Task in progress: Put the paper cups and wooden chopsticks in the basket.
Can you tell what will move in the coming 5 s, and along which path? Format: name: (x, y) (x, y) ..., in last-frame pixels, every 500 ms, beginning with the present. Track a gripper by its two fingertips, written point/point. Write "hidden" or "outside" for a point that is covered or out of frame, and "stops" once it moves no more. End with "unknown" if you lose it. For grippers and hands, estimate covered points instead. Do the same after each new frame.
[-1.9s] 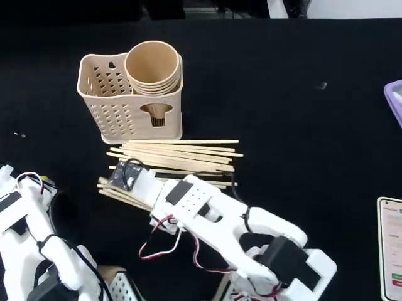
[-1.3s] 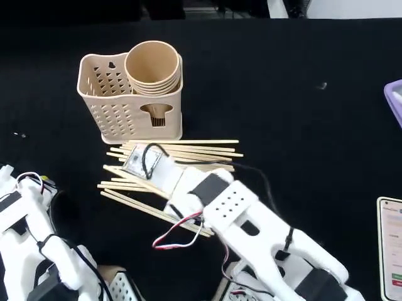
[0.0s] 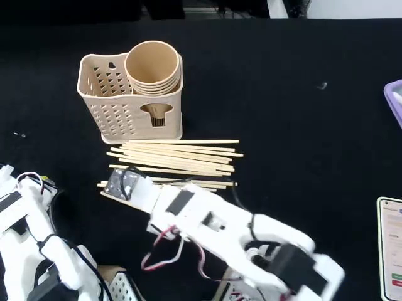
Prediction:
wooden chopstick: (170, 203) (151, 210) (157, 200) (133, 173) (123, 154) (149, 181) (175, 209) (177, 211) (175, 212) (172, 209) (171, 211)
wooden chopstick: (173, 206) (165, 208) (154, 196) (158, 184) (156, 172) (166, 189) (178, 208) (178, 210) (177, 211) (175, 209) (176, 215)
wooden chopstick: (155, 214) (162, 214) (164, 207) (168, 202) (168, 209) (167, 214) (169, 223) (170, 228) stops
wooden chopstick: (159, 211) (163, 212) (164, 205) (169, 200) (174, 203) (175, 207) (170, 212) (168, 214) stops
wooden chopstick: (180, 211) (187, 222) (183, 215) (182, 207) (182, 206) (182, 208) (185, 212) (187, 216) stops
right gripper: (158, 219)/(168, 198) (157, 216)/(161, 209) (153, 204)/(156, 197) (143, 186)/(148, 179) (136, 168)/(142, 161) (152, 189)/(162, 177) (170, 218)/(183, 199) (168, 226)/(180, 204) (161, 229)/(171, 205) (160, 215)/(169, 199) (163, 219)/(171, 205)

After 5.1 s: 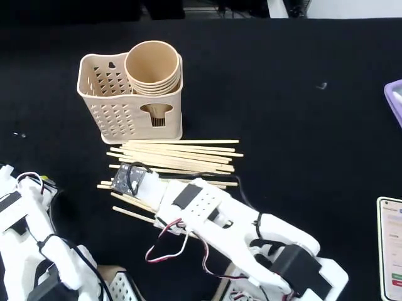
wooden chopstick: (171, 212) (171, 212) (169, 215) (167, 218) (176, 230) (177, 230) (172, 216) (127, 140) (81, 64) (80, 40) (92, 45)
wooden chopstick: (176, 217) (176, 217) (173, 218) (171, 219) (170, 213) (170, 213) (176, 219) (127, 139) (78, 60) (77, 36) (93, 41)
right gripper: (163, 221)/(171, 207) (160, 218)/(168, 204) (158, 219)/(165, 209) (157, 220)/(161, 213) (153, 210)/(157, 203) (155, 211)/(160, 203) (158, 214)/(161, 208) (116, 140)/(122, 134) (75, 66)/(83, 60) (68, 33)/(77, 27) (71, 14)/(83, 8)

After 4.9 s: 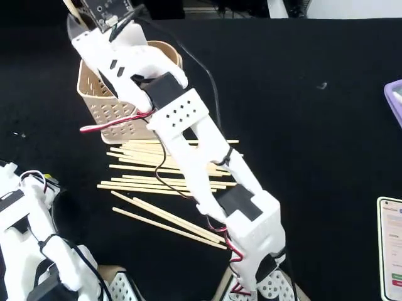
wooden chopstick: (88, 31) (104, 84) stops
wooden chopstick: (87, 29) (112, 80) (114, 84) stops
wooden chopstick: (170, 228) (170, 228) (170, 228) (170, 228) (168, 227) (167, 224) (166, 220) stops
wooden chopstick: (166, 217) (166, 217) (166, 217) (166, 217) (166, 217) (168, 215) (171, 214) (172, 213) (172, 215) (156, 189) (131, 145)
wooden chopstick: (187, 223) (187, 223) (187, 223) (187, 223) (187, 223) (185, 219) (182, 216) (181, 215) (182, 218) (168, 194) (145, 153)
right gripper: (70, 14)/(78, 9) (81, 25)/(103, 15) (100, 85)/(119, 72) (157, 206)/(171, 187) (161, 224)/(172, 201) (160, 218)/(170, 201) (160, 212)/(168, 200) (160, 209)/(167, 201) (162, 212)/(168, 205) (149, 188)/(155, 181) (126, 147)/(134, 139)

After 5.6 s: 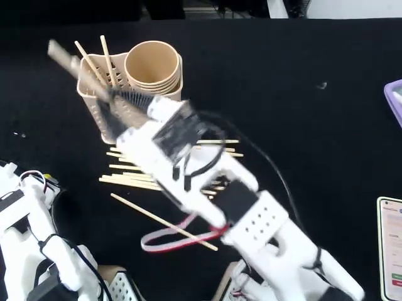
wooden chopstick: (164, 221) (164, 221) (164, 221) (164, 221) (164, 221) (164, 221) (161, 224) (158, 208) (158, 207) (159, 202) (160, 203)
wooden chopstick: (100, 92) (89, 42) (87, 48) (104, 99) stops
wooden chopstick: (117, 103) (94, 48) (89, 50) (104, 89) stops
wooden chopstick: (156, 188) (156, 188) (156, 188) (156, 188) (156, 188) (156, 188) (156, 188) (156, 188) (156, 188) (159, 192) (159, 198)
right gripper: (98, 98)/(108, 88) (74, 26)/(83, 20) (76, 42)/(85, 36) (100, 68)/(119, 58) (121, 144)/(137, 130) (142, 219)/(154, 202) (151, 223)/(160, 207) (156, 210)/(158, 191) (157, 210)/(159, 189) (160, 204)/(162, 189) (160, 204)/(162, 195)

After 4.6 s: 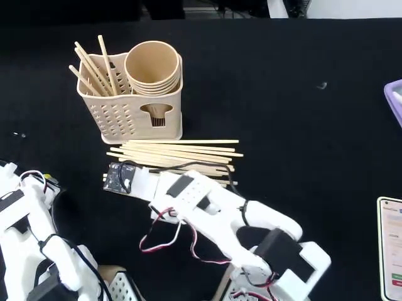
wooden chopstick: (160, 201) (160, 203) (140, 148) (120, 94) (100, 39) (105, 42) (104, 72) (102, 92) stops
wooden chopstick: (160, 193) (158, 199) (140, 145) (121, 91) (102, 38) (103, 41) (106, 69) (107, 87) stops
right gripper: (160, 203)/(163, 189) (160, 204)/(162, 197) (139, 151)/(144, 144) (118, 98)/(125, 91) (97, 45)/(107, 38) (99, 44)/(115, 34) (123, 68)/(144, 58) (151, 124)/(171, 112) (173, 191)/(187, 172) (177, 191)/(187, 174) (179, 193)/(185, 177)

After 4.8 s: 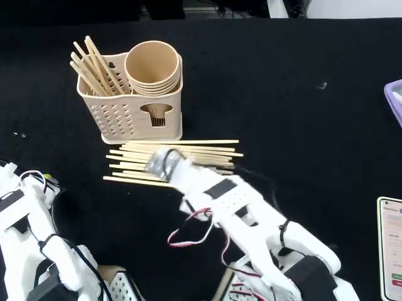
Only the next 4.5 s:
wooden chopstick: (160, 184) (160, 189) (160, 189) (161, 204) (165, 214) (164, 214) (162, 210) (160, 206) (157, 218) (157, 218)
wooden chopstick: (170, 180) (166, 186) (166, 186) (165, 201) (168, 211) (169, 211) (169, 209) stops
right gripper: (179, 191)/(187, 174) (178, 196)/(181, 182) (176, 196)/(179, 185) (174, 209)/(176, 202) (176, 218)/(178, 211) (172, 215)/(175, 208) (163, 205)/(167, 199) (155, 196)/(160, 189) (153, 187)/(162, 176) (157, 222)/(166, 201)

